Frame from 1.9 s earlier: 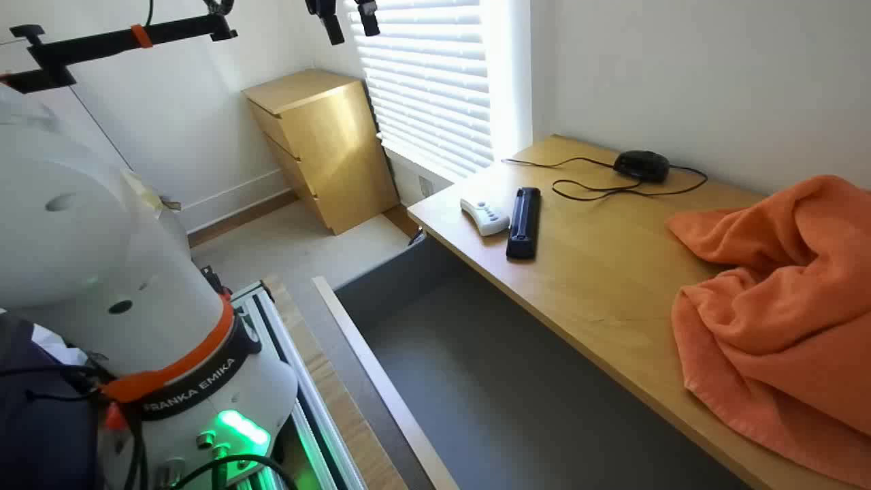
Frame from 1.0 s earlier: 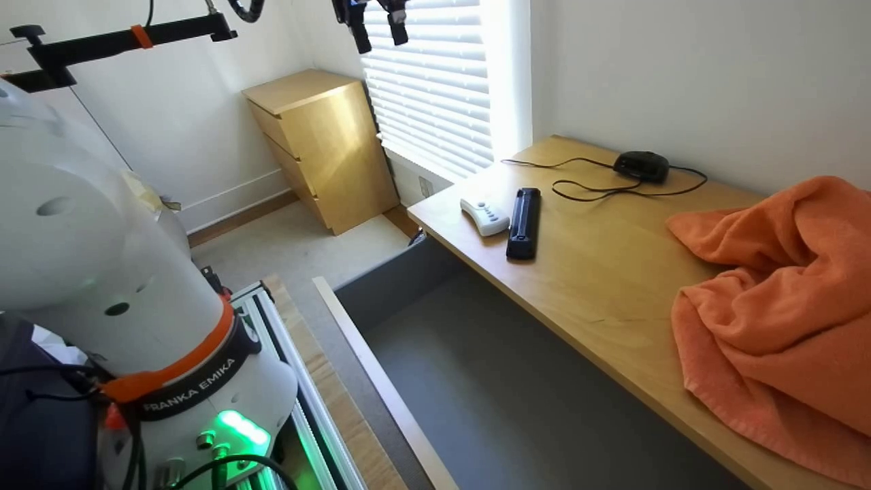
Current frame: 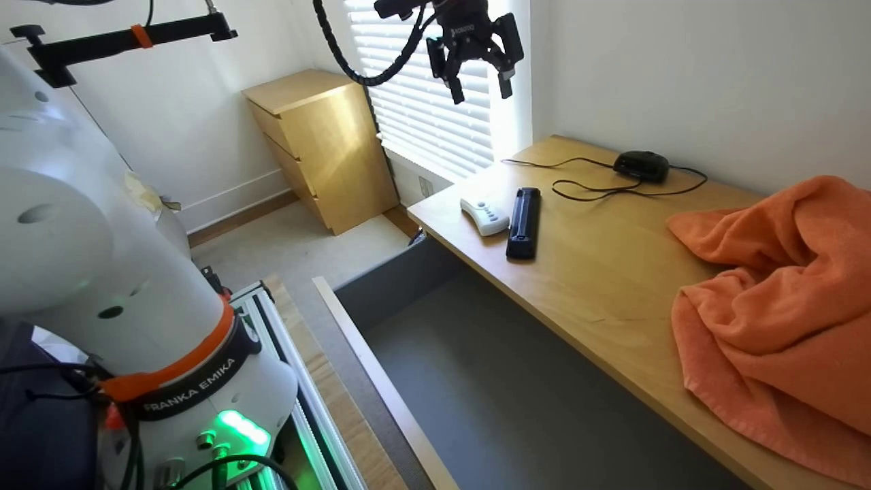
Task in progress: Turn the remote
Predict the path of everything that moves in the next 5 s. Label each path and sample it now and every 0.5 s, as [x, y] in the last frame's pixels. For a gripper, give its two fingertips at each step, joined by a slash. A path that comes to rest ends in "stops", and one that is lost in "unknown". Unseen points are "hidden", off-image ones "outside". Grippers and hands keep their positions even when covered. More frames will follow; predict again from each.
gripper: [507, 97]/[463, 103] [526, 134]/[479, 136] [539, 156]/[495, 156] [540, 160]/[496, 158] [545, 177]/[502, 177] [539, 192]/[499, 193] [546, 193]/[505, 195] [545, 195]/[514, 198] [548, 195]/[508, 198] [541, 198]/[518, 200] [548, 199]/[528, 201]

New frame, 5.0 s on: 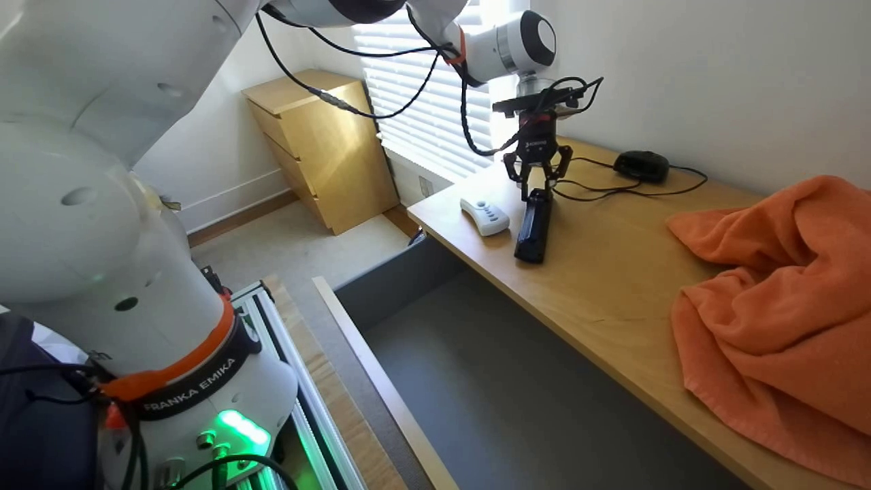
black remote control: [535, 226] [536, 227] [539, 227] [547, 218] [555, 209] [562, 200] [556, 197] [553, 194] [575, 185] [587, 186] [591, 186]
gripper: [548, 199]/[528, 201] [564, 198]/[526, 200] [561, 205]/[535, 206] [565, 204]/[539, 205] [585, 182]/[558, 185] [582, 166]/[555, 170] [574, 163]/[548, 164] [577, 159]/[556, 159] [595, 149]/[581, 149] [600, 150]/[598, 149] [597, 155]/[604, 151]

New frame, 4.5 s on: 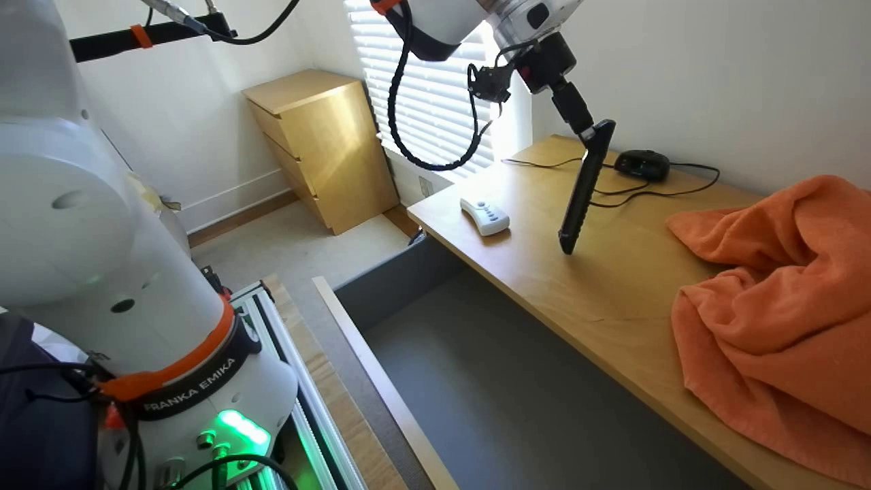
black remote control: [587, 186] [591, 186] [595, 185] [605, 188] [619, 192] [633, 196] [645, 202] [654, 210] [671, 212] [674, 217] [651, 231]
gripper: [600, 150]/[597, 149] [597, 155]/[604, 151] [601, 155]/[607, 150] [615, 149]/[628, 142] [621, 157]/[637, 152] [626, 159]/[644, 154] [627, 165]/[645, 158] [628, 174]/[646, 168] [632, 183]/[646, 174] [624, 197]/[636, 186] [581, 217]/[595, 210]

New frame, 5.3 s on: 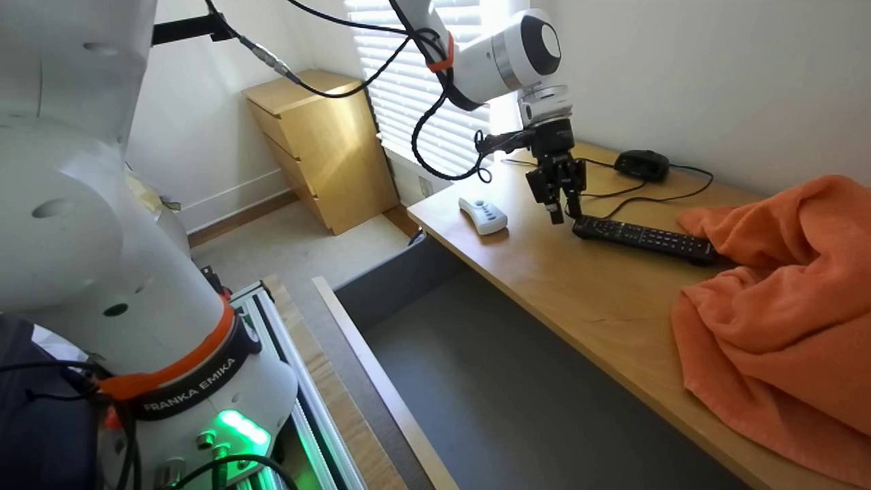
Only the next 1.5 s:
gripper: [561, 222]/[577, 216] [552, 211]/[577, 202] [568, 176]/[584, 168] [580, 168]/[585, 162]

